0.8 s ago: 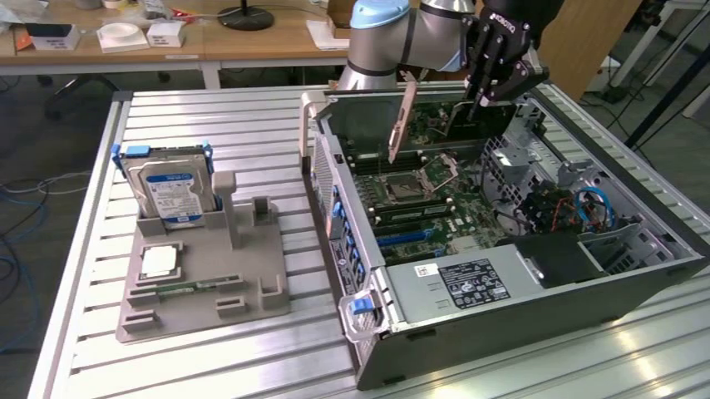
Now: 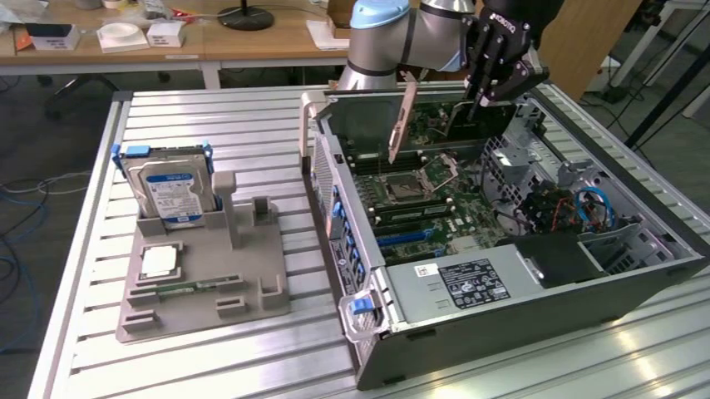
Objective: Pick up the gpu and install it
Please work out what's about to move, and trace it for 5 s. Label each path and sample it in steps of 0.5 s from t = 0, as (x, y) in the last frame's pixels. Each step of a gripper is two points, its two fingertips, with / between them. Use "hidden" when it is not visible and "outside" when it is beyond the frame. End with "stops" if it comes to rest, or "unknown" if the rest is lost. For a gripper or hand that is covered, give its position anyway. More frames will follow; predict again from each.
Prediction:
graphics card with metal bracket: (450, 122) (450, 122) (450, 122) (450, 122) (450, 123) (449, 125) (448, 128) (447, 130) stops
gripper: (467, 111)/(473, 119) (467, 111)/(473, 119) (467, 111)/(473, 119) (467, 111)/(473, 119) (466, 112)/(473, 120) (465, 114)/(472, 122) (465, 117)/(471, 125) (464, 119)/(470, 127) (464, 121)/(469, 129) stops

